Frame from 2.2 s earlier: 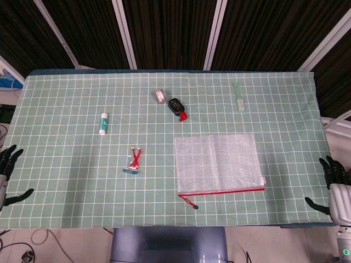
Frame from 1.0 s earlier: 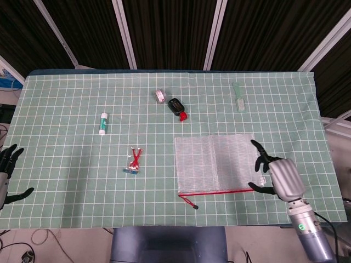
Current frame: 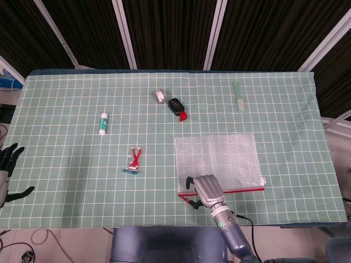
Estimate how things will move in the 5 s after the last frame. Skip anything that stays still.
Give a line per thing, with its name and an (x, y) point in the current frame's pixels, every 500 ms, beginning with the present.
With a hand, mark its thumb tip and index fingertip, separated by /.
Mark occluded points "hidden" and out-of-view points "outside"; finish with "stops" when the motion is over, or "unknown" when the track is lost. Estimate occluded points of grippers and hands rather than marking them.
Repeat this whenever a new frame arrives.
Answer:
left robot hand: (34, 187)/(24, 147) (34, 187)/(24, 147) (34, 187)/(24, 147) (34, 188)/(24, 147) (34, 188)/(24, 147) (35, 188)/(24, 147) (35, 188)/(24, 147) (34, 187)/(24, 147) (39, 182)/(30, 142) (64, 166)/(63, 128) (110, 153)/(118, 124)
right robot hand: (189, 202)/(188, 188) (190, 204)/(190, 194) (190, 206)/(190, 197) (190, 207)/(191, 198) (192, 206)/(193, 200) (193, 204)/(193, 201) (194, 203)/(194, 200) (194, 200)/(194, 197) (191, 186)/(191, 183) (188, 168)/(187, 165) (184, 161)/(184, 158)

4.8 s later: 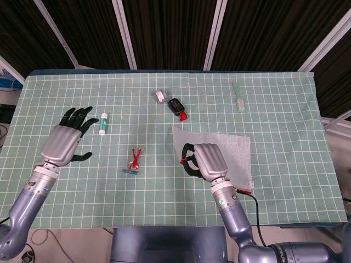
mesh pouch with red zipper: (216, 158) (214, 158) (214, 159) (214, 159) (214, 159) (214, 159) (214, 159) (213, 158) (210, 155) (204, 146) (196, 137)
left robot hand: (92, 153)/(98, 120) (138, 153)/(148, 130) (165, 159)/(174, 145) (176, 160)/(183, 151) (182, 161)/(186, 153) (183, 160)/(186, 154) (184, 156)/(186, 154) (188, 150)/(189, 147) (190, 144)/(191, 142) (188, 134)/(190, 131) (175, 121)/(178, 117)
right robot hand: (184, 162)/(184, 158) (185, 160)/(184, 157) (187, 159)/(186, 156) (188, 158)/(188, 155) (190, 158)/(190, 155) (191, 158)/(191, 155) (195, 159)/(194, 155) (200, 161)/(200, 158) (203, 162)/(203, 158) (209, 160)/(209, 156) (223, 155)/(223, 151)

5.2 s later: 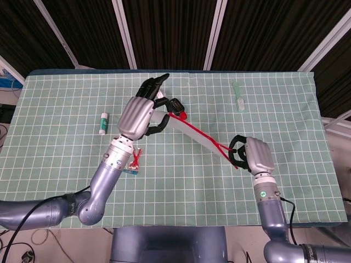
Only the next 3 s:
mesh pouch with red zipper: (194, 134) (192, 128) (188, 127) (187, 130) (178, 139) (178, 166) (179, 172)
left robot hand: (168, 116)/(170, 112) (145, 109)/(148, 106) (139, 108)/(141, 104) (138, 113)/(140, 101) (132, 123)/(132, 95) (105, 138)/(102, 104) (55, 171)/(49, 132)
right robot hand: (230, 152)/(230, 148) (253, 145)/(253, 141) (259, 142)/(260, 139) (261, 143)/(262, 135) (258, 148)/(269, 125) (266, 158)/(282, 127) (292, 178)/(306, 140)

